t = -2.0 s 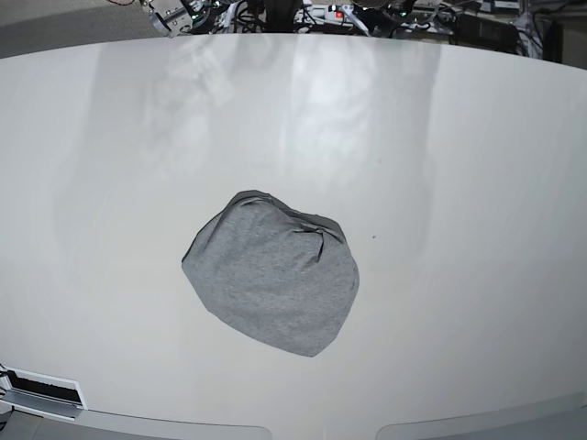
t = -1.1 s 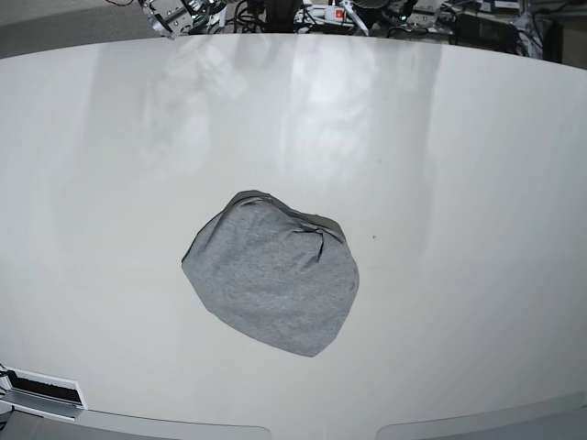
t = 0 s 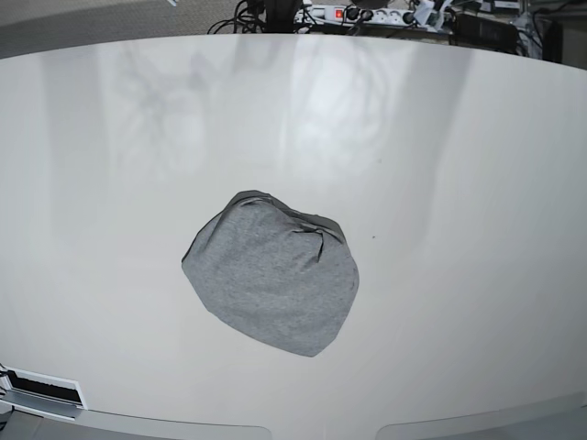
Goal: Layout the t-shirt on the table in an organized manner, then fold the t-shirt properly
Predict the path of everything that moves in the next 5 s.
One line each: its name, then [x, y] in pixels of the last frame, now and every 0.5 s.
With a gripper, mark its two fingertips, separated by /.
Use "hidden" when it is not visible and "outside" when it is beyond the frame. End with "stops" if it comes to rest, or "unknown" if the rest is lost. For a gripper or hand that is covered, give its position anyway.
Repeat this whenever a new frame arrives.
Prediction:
grey t-shirt: [272, 273] [272, 273] [272, 273] [272, 273] [273, 280] [282, 265] [292, 250] [283, 247] stops
robot's left gripper: outside [466, 37]/[465, 37] [496, 173]/[496, 173] [433, 190]/[432, 189] [439, 213]/[438, 213] [441, 209]/[441, 208] [446, 210]/[445, 210] [453, 217]/[436, 204] stops
robot's right gripper: outside [129, 16]/[128, 17] [164, 160]/[162, 161] [277, 204]/[249, 231] [260, 257]/[255, 260] [323, 332]/[319, 337] [256, 335]/[249, 339] [284, 283]/[249, 314] [296, 218]/[260, 240] [265, 235]/[221, 240] [265, 221]/[234, 225]

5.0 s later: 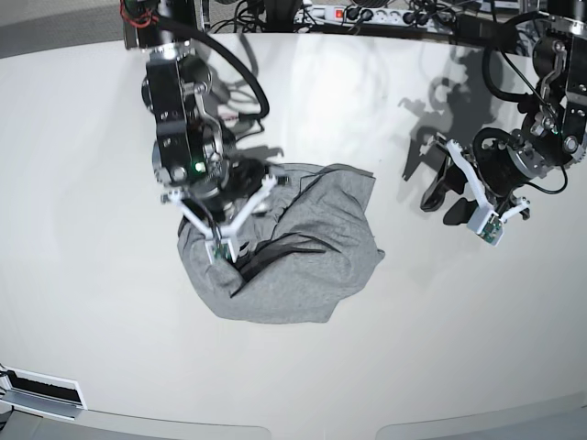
grey t-shirt: [283, 247] [281, 251] [283, 247] [277, 249] [281, 251] [281, 251] [281, 251] [281, 262] [298, 307] [299, 325] [305, 361]
robot's left gripper: [457, 218]/[437, 205] [454, 220]/[434, 207] [421, 238]/[391, 223] [372, 246]/[372, 246] [471, 313]/[470, 313] [429, 256]/[397, 236] [395, 236]/[372, 227] [432, 317]/[430, 316] [529, 396]/[528, 395] [548, 422]/[546, 421] outside
robot's right gripper: [265, 221]/[234, 225] [249, 308]/[245, 310] [254, 253]/[250, 255] [218, 256]/[214, 258] [164, 288]/[160, 290] [180, 270]/[176, 273] [180, 269]/[176, 271] [134, 281]/[130, 283] [90, 323]/[86, 325] [83, 359]/[80, 361] outside

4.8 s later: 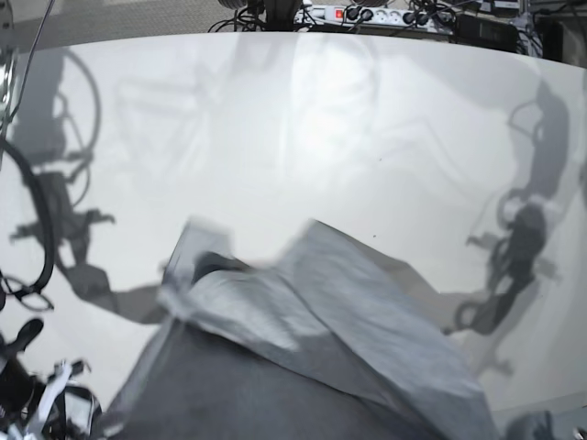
grey t-shirt: [298, 353] [316, 372] [310, 262] [278, 249] [247, 236] [240, 233] [240, 233] [240, 236] stops
robot's left gripper: outside outside [456, 248]/[456, 247] [301, 152]/[301, 151] [276, 194]/[267, 167] [415, 327]/[396, 310] [465, 327]/[442, 311] [470, 326]/[446, 310] [471, 299]/[447, 283] [475, 250]/[446, 246] [453, 234]/[426, 236]
robot's right gripper: [56, 438]/outside [79, 436]/[76, 438] [109, 269]/[107, 271] [63, 270]/[53, 277] [95, 319]/[62, 337] [247, 220]/[230, 251] [340, 80]/[327, 106] [297, 119]/[281, 147] [286, 135]/[284, 138] [288, 142]/[286, 145] [278, 149]/[276, 152]

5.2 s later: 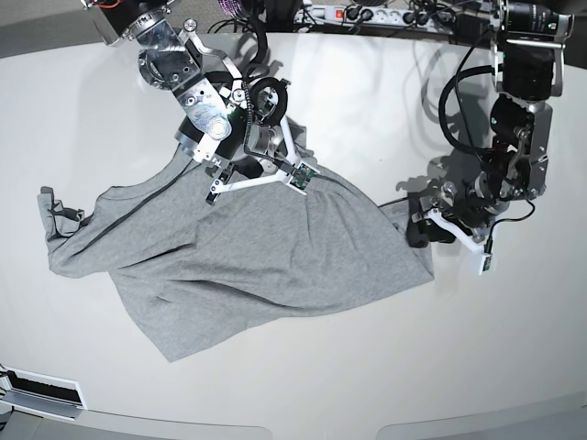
grey t-shirt: [240, 239] [277, 255] [298, 267] [253, 265] [240, 257] [240, 257] [240, 257] [237, 257] [231, 257] [219, 284] [197, 359]
robot's left gripper: [450, 233]/[426, 235] [470, 270]/[469, 270] [558, 371]/[557, 371] [542, 426]/[542, 426] [406, 264]/[389, 247] [377, 218]/[360, 192] [378, 226]/[359, 199] [369, 222]/[349, 199] [400, 276]/[399, 275] [398, 347]/[398, 346] outside
robot's right gripper: [278, 152]/[276, 155] [270, 216]/[268, 219] [164, 283]/[161, 286] [108, 334]/[105, 336] [135, 265]/[132, 267] [135, 264]/[132, 266] [135, 264]/[132, 266] [135, 264]/[133, 266] [111, 262]/[108, 265] [101, 304]/[99, 306] outside

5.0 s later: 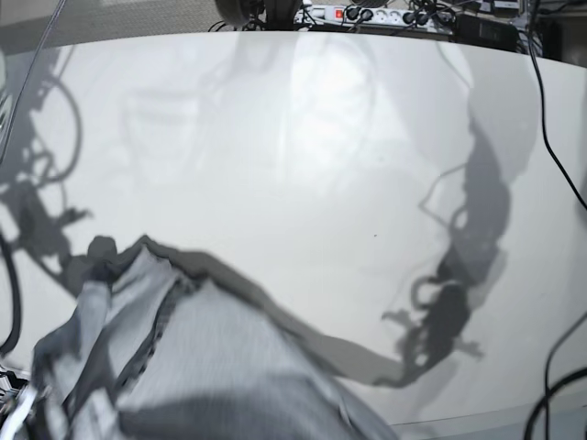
grey t-shirt: [197, 359] [211, 374] [259, 332] [253, 276] [265, 267] [268, 265] [268, 265] [285, 262] [290, 262] [294, 265] [315, 273]
robot's left gripper: outside outside [419, 402]/[418, 401] [461, 285]/[461, 284] [507, 294]/[506, 294] [503, 299]/[502, 299] [504, 299]/[503, 299] [532, 306]/[531, 306] [519, 318]/[519, 318] [539, 346]/[539, 346] [566, 395]/[566, 394]
robot's right gripper: outside outside [160, 274]/[159, 277] [155, 164]/[145, 187] [140, 163]/[128, 188] [241, 142]/[231, 169] [191, 149]/[191, 150] [116, 139]/[116, 140] [238, 186]/[237, 187] [240, 172]/[239, 173] [173, 140]/[173, 141]

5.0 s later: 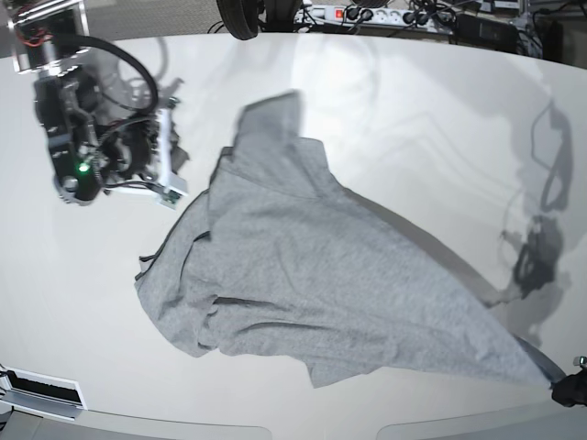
grey t-shirt: [315, 273] [307, 265] [305, 263] [308, 260] [309, 260] [295, 286] [252, 377] [268, 329] [276, 287] [293, 264] [298, 281]
robot's left gripper: [566, 395]/[566, 394] [526, 311]/[526, 311] [523, 298]/[522, 297] [522, 298]/[521, 297] [546, 328]/[546, 327] [491, 247]/[490, 247] outside outside [483, 243]/[483, 242] [534, 235]/[533, 235] [536, 292]/[535, 292]
robot's right gripper: [173, 140]/[173, 141] [230, 162]/[229, 163] [261, 171]/[237, 193] [248, 158]/[246, 160] [154, 229]/[152, 231] [148, 225]/[146, 227] outside [84, 368]/[82, 369] [107, 203]/[106, 205] [119, 171]/[118, 173] [121, 214]/[119, 217]

